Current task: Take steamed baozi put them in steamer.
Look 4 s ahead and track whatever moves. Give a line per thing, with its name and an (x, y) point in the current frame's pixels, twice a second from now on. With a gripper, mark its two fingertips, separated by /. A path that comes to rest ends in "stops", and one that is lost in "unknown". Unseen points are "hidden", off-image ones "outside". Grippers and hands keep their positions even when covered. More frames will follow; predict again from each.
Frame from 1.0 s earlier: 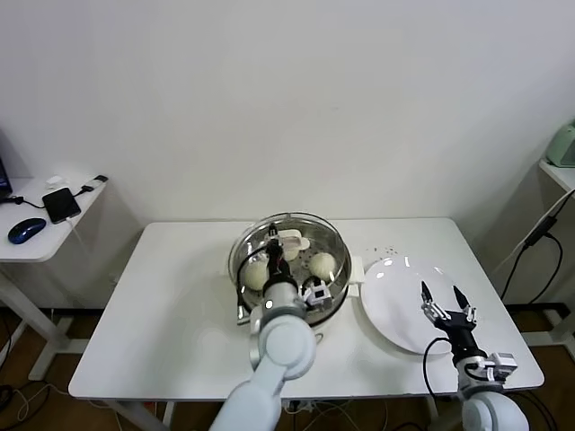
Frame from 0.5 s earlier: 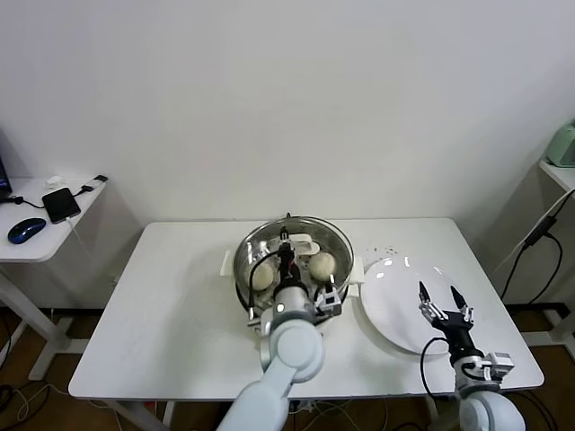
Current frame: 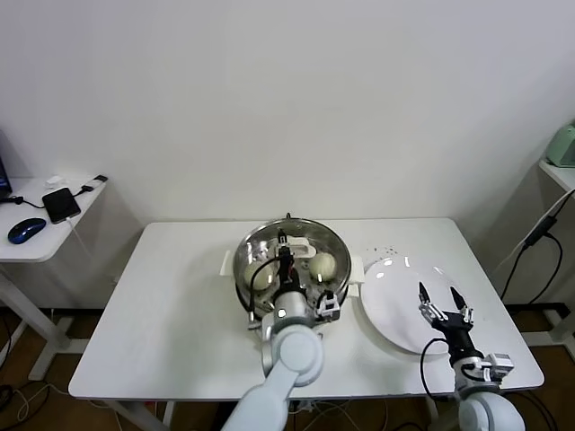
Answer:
robot's left gripper: (280, 231)/(280, 234) (277, 233)/(278, 236) (278, 234)/(278, 237) (281, 233)/(282, 240) (284, 229)/(289, 251) (276, 230)/(285, 256) (242, 225)/(257, 250) (180, 250)/(217, 264) (165, 302)/(205, 308)
robot's right gripper: (454, 291)/(423, 285) (452, 291)/(421, 286) (452, 292)/(421, 286) (451, 292)/(420, 287) (451, 293)/(420, 287) (450, 292)/(419, 286) (445, 295)/(414, 290) (438, 301)/(407, 299) (431, 319)/(398, 319)

